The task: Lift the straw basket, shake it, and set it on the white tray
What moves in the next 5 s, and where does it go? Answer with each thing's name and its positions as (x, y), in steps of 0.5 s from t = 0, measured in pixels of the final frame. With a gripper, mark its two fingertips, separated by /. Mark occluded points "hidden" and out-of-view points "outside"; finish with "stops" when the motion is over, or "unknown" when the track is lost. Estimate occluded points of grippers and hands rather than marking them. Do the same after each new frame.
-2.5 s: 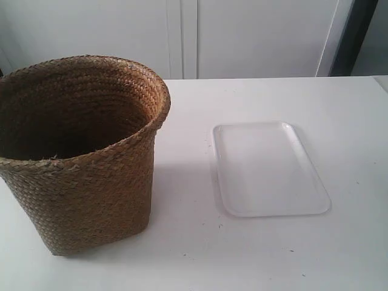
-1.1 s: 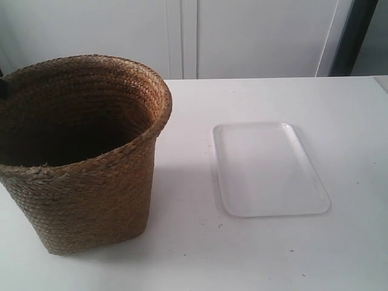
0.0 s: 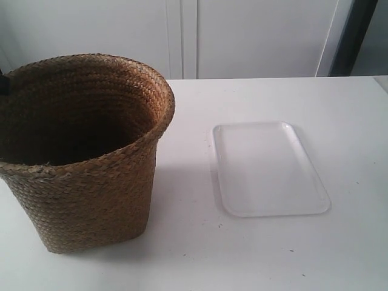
woven straw basket: (81, 150) (81, 150) (81, 150) (82, 150) (85, 149) (129, 124) (152, 170) (133, 170) (112, 179) (121, 155) (109, 173)
large red cylinder: hidden hidden hidden hidden hidden (152, 133) (174, 180) (168, 159) (145, 189) (178, 172) (144, 203)
large red cylinder: hidden hidden hidden hidden hidden (164, 168) (169, 218) (174, 194) (155, 224) (132, 216) hidden
large red cylinder: hidden hidden hidden hidden hidden (192, 161) (197, 216) (183, 216) (134, 256) (179, 215) (98, 235)
medium red cylinder: hidden hidden hidden hidden hidden (127, 147) (144, 199) (134, 163) (106, 222) (135, 176) (119, 188)
thin red cylinder: hidden hidden hidden hidden hidden (133, 176) (135, 224) (142, 196) (126, 232) (153, 192) (162, 219)
thin red cylinder: hidden hidden hidden hidden hidden (153, 198) (158, 244) (148, 225) hidden hidden (149, 241)
robot's left gripper: outside outside outside outside outside/(6, 104) (30, 118)/(41, 120) (67, 141)/(78, 147) (37, 139)/(48, 147) (44, 163)/(54, 171) (25, 126)/(35, 133) (4, 152)/(13, 159)
robot's right gripper: outside outside (212, 31)/(241, 53) (147, 75)/(183, 95) (148, 107)/(165, 114) (185, 102)/(208, 92) (197, 158)/(221, 142) (167, 168)/(192, 145) (156, 184)/(181, 159) (169, 150)/(198, 121) (163, 166)/(191, 141)

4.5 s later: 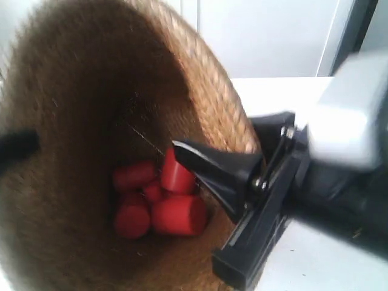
woven straw basket: (121, 155) (109, 173) (111, 137) (123, 113) (149, 107) (183, 102) (248, 96) (267, 98) (276, 108) (280, 111) (281, 109)
large red cylinder: (178, 172) (144, 203) (142, 141) (153, 115) (183, 143) (207, 165) hidden hidden hidden hidden hidden
large red cylinder: (179, 215) (98, 235) (106, 156) (121, 121) (149, 154) (171, 180) hidden hidden hidden hidden hidden
medium red cylinder: (135, 176) (119, 188) (131, 102) (144, 67) (157, 112) (168, 147) hidden hidden hidden hidden hidden
thin red cylinder: (153, 192) (162, 219) (171, 158) (182, 133) (198, 163) (211, 187) hidden hidden hidden hidden hidden
thin red cylinder: hidden (149, 241) hidden hidden hidden (236, 179) hidden hidden hidden hidden hidden
robot's left gripper: (25, 126)/(35, 133) (4, 152)/(13, 159) outside/(8, 146) (13, 155)/(22, 160) (25, 176)/(34, 180) (60, 75)/(73, 75) (142, 39)/(154, 40) (155, 59)/(166, 60) (186, 73)/(196, 74) (189, 76)/(199, 77) (171, 73)/(208, 78)
robot's right gripper: (169, 150)/(198, 121) (163, 166)/(191, 141) (153, 167)/(182, 140) (161, 178)/(189, 152) (177, 191)/(203, 169) (289, 44)/(324, 41) outside (357, 56)/outside (376, 69)/outside (364, 75)/outside (354, 75)/outside

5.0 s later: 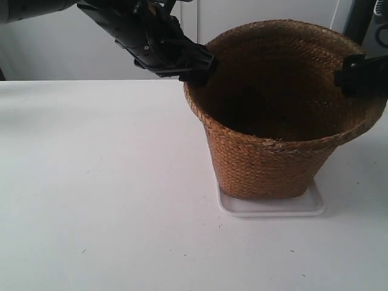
robot's left gripper: (171, 73)/(208, 78) (175, 43)/(214, 48) outside outside outside/(24, 154) (7, 185)/(46, 221) outside/(14, 239) outside stops
robot's right gripper: (354, 75)/outside (341, 53)/outside outside outside outside outside outside outside outside outside outside

